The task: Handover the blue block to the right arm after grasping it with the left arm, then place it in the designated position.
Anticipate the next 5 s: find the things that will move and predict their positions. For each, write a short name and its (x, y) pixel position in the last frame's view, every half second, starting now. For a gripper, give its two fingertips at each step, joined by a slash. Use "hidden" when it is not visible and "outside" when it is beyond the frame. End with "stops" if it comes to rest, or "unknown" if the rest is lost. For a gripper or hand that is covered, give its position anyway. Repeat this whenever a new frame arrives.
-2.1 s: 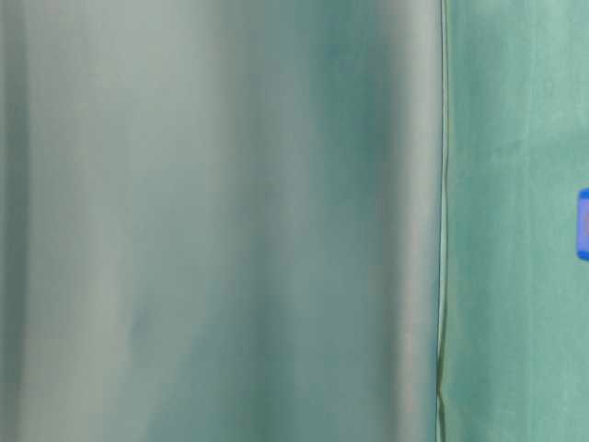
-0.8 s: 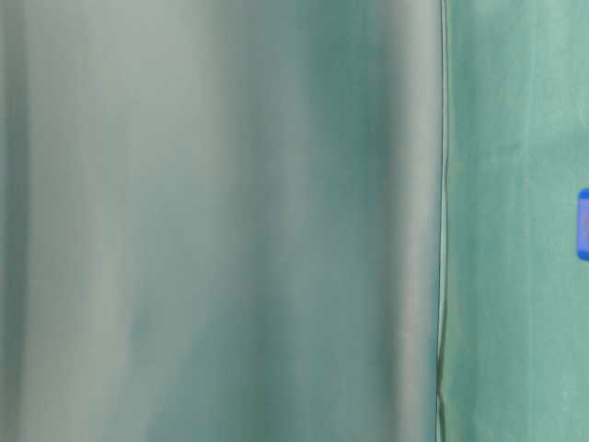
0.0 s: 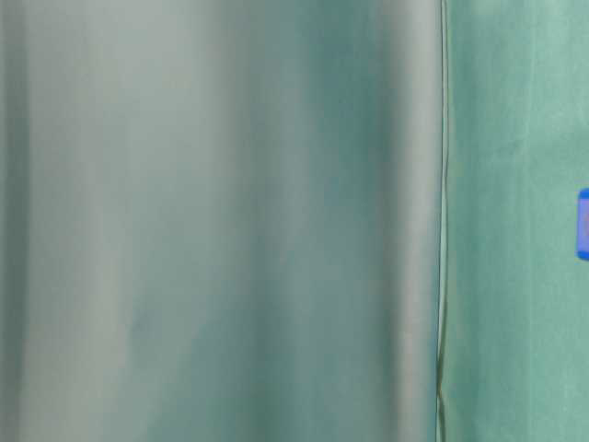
robot's left gripper: outside (142, 341)/(108, 366) (149, 240)/(118, 235) (184, 237)/(162, 231) (270, 235)/(273, 230) (275, 229)/(279, 222) (275, 227)/(279, 220) (276, 228)/(281, 221) (292, 233)/(301, 227) (376, 227)/(410, 221) (493, 208)/(559, 195)

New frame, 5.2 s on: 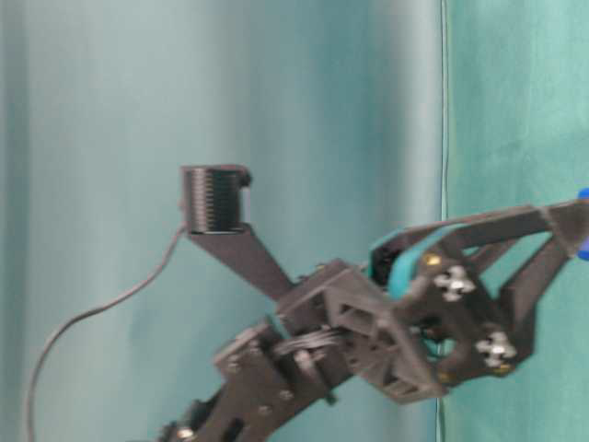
blue block: (584, 224) (584, 224) (584, 226) (583, 227) (577, 226) (469, 227) (298, 228) (152, 233) (125, 239) (124, 239) (108, 246)
robot's left gripper: (520, 207)/outside outside outside outside outside (521, 214)/(553, 210) (331, 214)/(340, 210) (152, 223)/(137, 222) (144, 226)/(127, 225) (143, 226)/(126, 225) (138, 225)/(121, 224)

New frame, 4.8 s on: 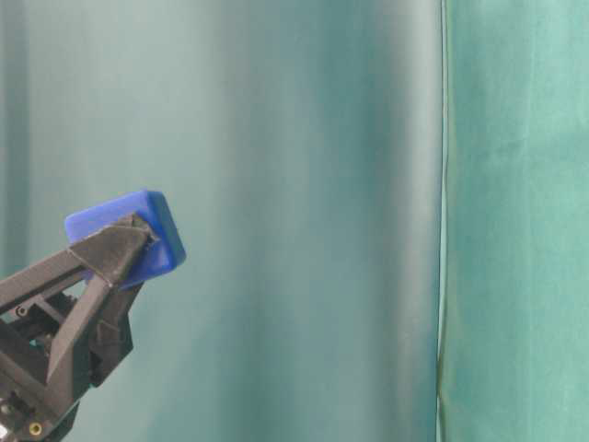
blue block: (125, 239) (85, 256) (30, 303) stops
robot's left gripper: (142, 226)/(125, 225) (102, 243)/(79, 245) (28, 289)/outside (27, 289)/outside (32, 289)/outside (31, 289)/outside (32, 289)/outside (31, 290)/outside (32, 290)/outside stops
robot's right gripper: outside outside outside outside outside outside outside outside outside outside (30, 141)/outside

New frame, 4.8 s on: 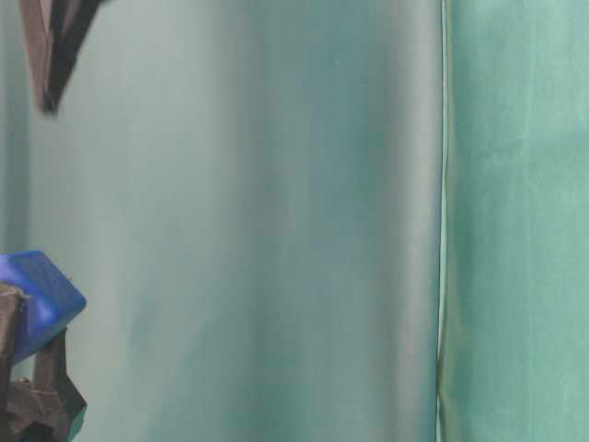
blue block: (33, 305) (35, 306) (32, 306) (31, 305) (32, 305) (31, 305) (29, 288) (31, 251) (40, 230) (76, 207) (95, 193)
robot's left gripper: (34, 290)/outside (35, 291)/(1, 298) (36, 291)/(2, 299) (41, 293)/(7, 301) (41, 293)/(6, 301) (43, 292)/(8, 300) (56, 305)/outside (49, 368)/outside (61, 368)/outside stops
robot's right gripper: (29, 67)/outside (31, 246)/outside (48, 299)/outside (37, 301)/outside (38, 301)/outside (37, 300)/outside (32, 299)/outside (33, 226)/outside (22, 218)/outside (61, 211)/(86, 213) (43, 200)/(74, 205)

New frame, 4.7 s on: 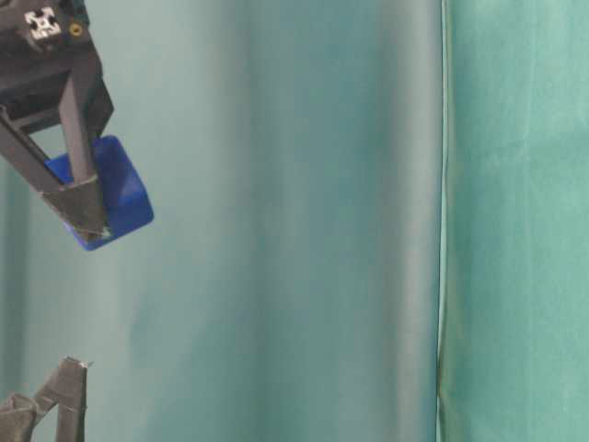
blue block: (98, 192) (92, 194) (86, 195) (82, 195) (87, 193) (116, 174) (168, 135) (219, 136) (327, 169) (461, 213) (569, 252)
robot's right gripper: (64, 201)/(90, 202) (39, 200)/(72, 205) (36, 201)/(69, 206) (36, 201)/(70, 206) (34, 200)/(68, 206) (92, 182)/(122, 184) (156, 143)/(180, 144) (171, 147)/(192, 147) (338, 210)/(331, 203) (514, 280)/(483, 264) outside/(558, 293)

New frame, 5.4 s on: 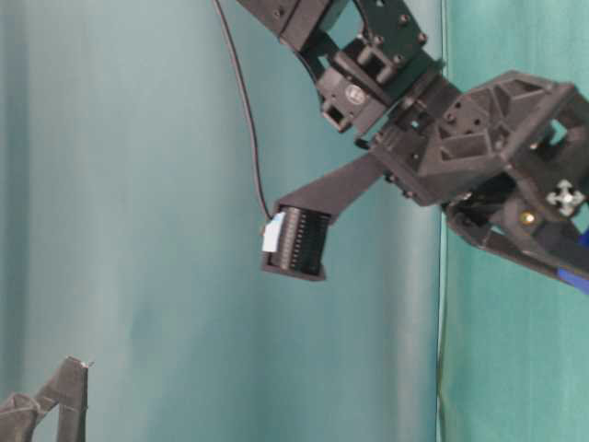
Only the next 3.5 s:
blue block: (580, 263) (580, 264) (580, 243) (582, 211) stops
robot's right gripper: outside/(586, 305) outside/(585, 308) outside/(573, 304) (528, 321)/(487, 289) (297, 252)/(299, 227) (92, 165)/(132, 157) (23, 130)/(75, 131) (17, 130)/(71, 133)

